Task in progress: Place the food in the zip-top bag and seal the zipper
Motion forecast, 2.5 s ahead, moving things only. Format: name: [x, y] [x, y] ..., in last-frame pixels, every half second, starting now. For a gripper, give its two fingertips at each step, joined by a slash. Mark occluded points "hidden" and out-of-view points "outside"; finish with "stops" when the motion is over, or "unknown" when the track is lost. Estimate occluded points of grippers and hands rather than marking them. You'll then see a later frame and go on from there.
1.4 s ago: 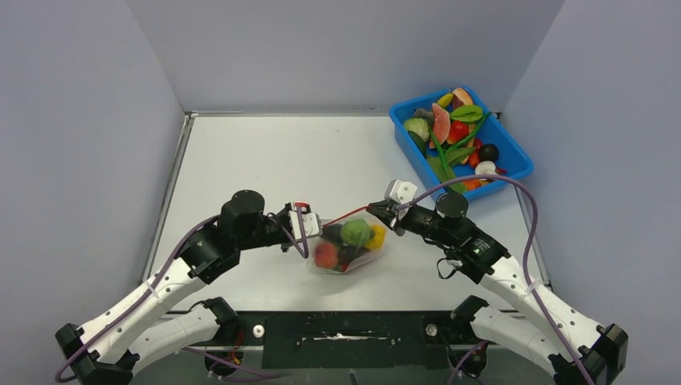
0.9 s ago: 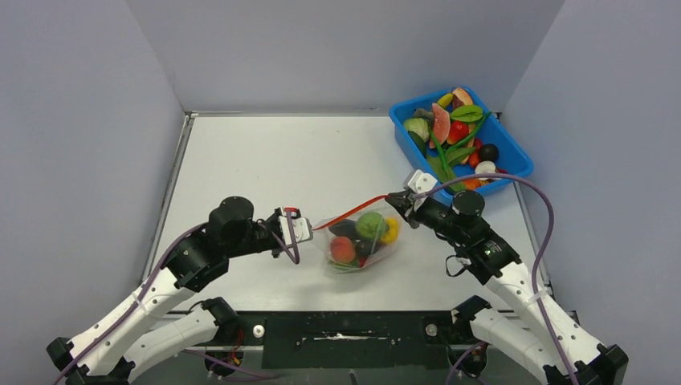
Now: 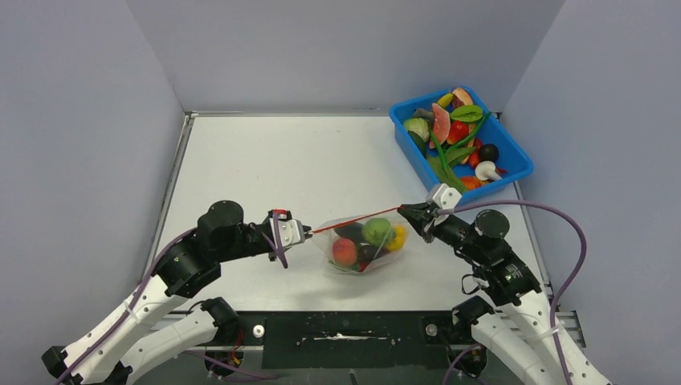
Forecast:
clear zip-top bag of toy food with red zipper: [363, 241] [365, 238] [358, 226] [332, 212] [308, 204] [298, 201]
robot's left gripper: [311, 231]/[311, 233] [315, 231]/[315, 232] [305, 219]/[306, 220] [273, 198]/[274, 198] [246, 199]/[247, 199] [233, 194]/[249, 189]
robot's right gripper: [401, 205]/[401, 205] [395, 196]/[395, 195] [389, 185]/[407, 170] [390, 190]/[416, 165] [396, 184]/[425, 171] [400, 180]/[430, 175]

